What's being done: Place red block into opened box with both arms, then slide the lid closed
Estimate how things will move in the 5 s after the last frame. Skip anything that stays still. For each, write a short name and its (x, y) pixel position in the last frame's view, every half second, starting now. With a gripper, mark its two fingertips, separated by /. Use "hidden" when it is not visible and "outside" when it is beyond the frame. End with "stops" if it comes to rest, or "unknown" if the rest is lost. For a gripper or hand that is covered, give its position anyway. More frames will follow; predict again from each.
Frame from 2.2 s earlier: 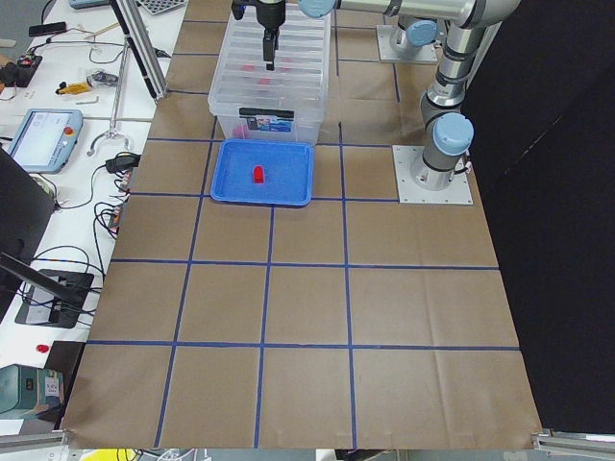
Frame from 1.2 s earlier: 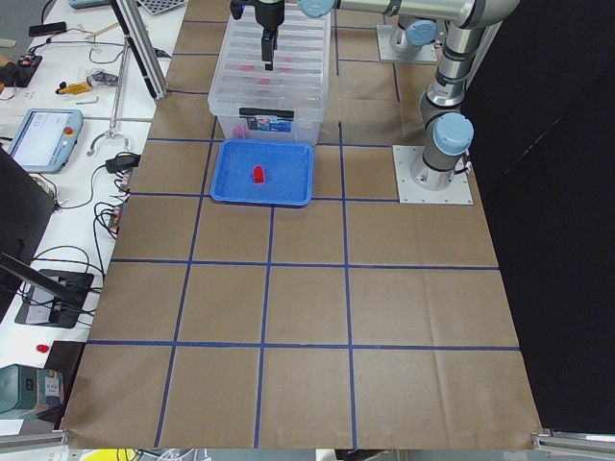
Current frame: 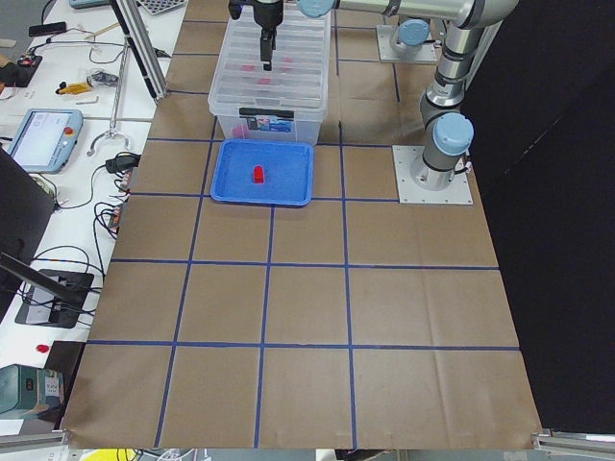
clear ribbed box lid: (273, 55) (273, 54) (273, 53) (274, 51) (274, 47) (275, 43) (276, 36) (277, 30) (278, 27) stops
robot's left gripper: (268, 70)/(272, 51) (268, 70)/(272, 50) (268, 69)/(272, 49) (268, 68)/(272, 48) (266, 72)/(273, 52) (262, 84)/(279, 66) (259, 114)/(283, 101) (251, 139)/(278, 135) (249, 153)/(275, 153) (248, 165)/(273, 165) (250, 175)/(273, 174)
robot's right gripper: outside (292, 5)/outside (294, 7)/outside (296, 6)/outside (296, 2)/outside outside outside outside outside outside outside

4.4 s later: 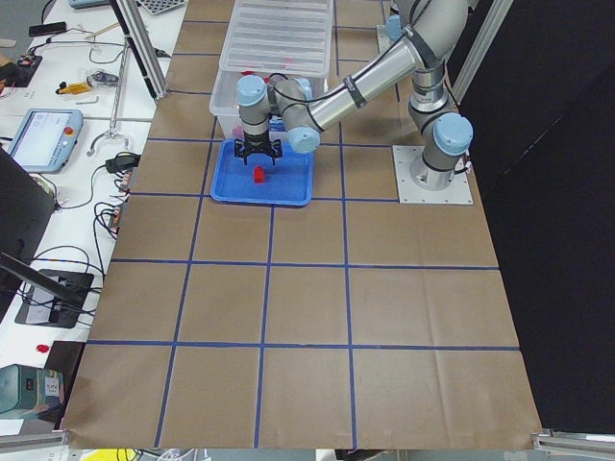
red block: (258, 175) (257, 173) (256, 172) (255, 160) (259, 123) (270, 90) hidden hidden hidden hidden hidden
robot's left gripper: (248, 162)/(274, 162) (250, 174)/(273, 173) (254, 178)/(268, 177) (250, 166)/(260, 166) (254, 125)/(264, 124) (268, 93)/(278, 92) (272, 106)/(281, 106) (272, 117)/(281, 116) (273, 122)/(282, 121) (269, 123)/(283, 122) (265, 107)/(286, 105)

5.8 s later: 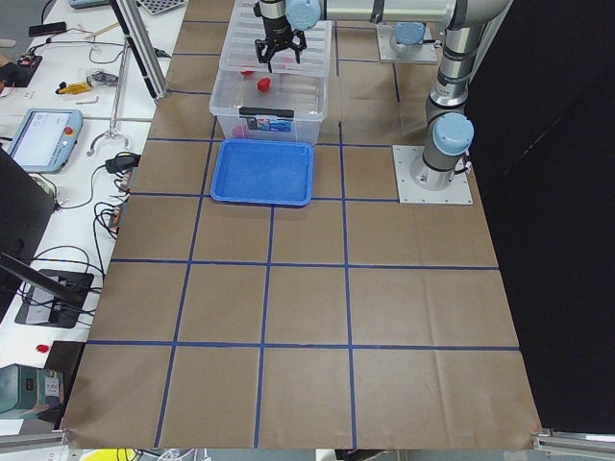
clear ribbed box lid: (279, 24) (279, 24) (279, 24) (278, 24) (278, 25) (278, 26) (277, 29) (277, 31) (276, 35) (276, 38) (275, 41)
robot's left gripper: (273, 72)/(297, 64) (276, 67)/(292, 52) (275, 63)/(281, 45) (276, 67)/(280, 47) stops

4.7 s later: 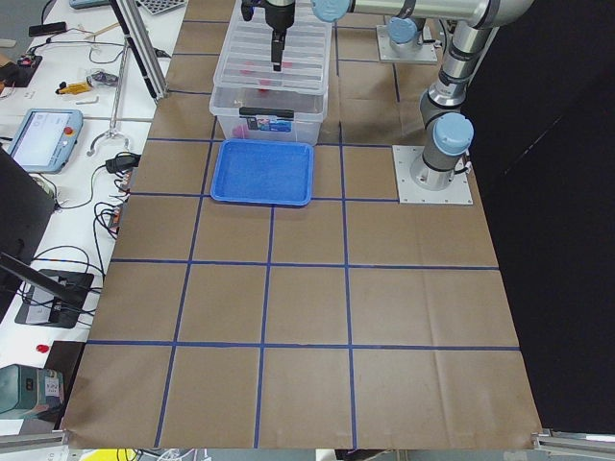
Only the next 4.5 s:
clear ribbed box lid: (276, 39) (275, 43) (275, 46) (274, 50) (273, 53) stops
robot's right gripper: outside outside outside outside (303, 1)/outside outside outside outside outside outside

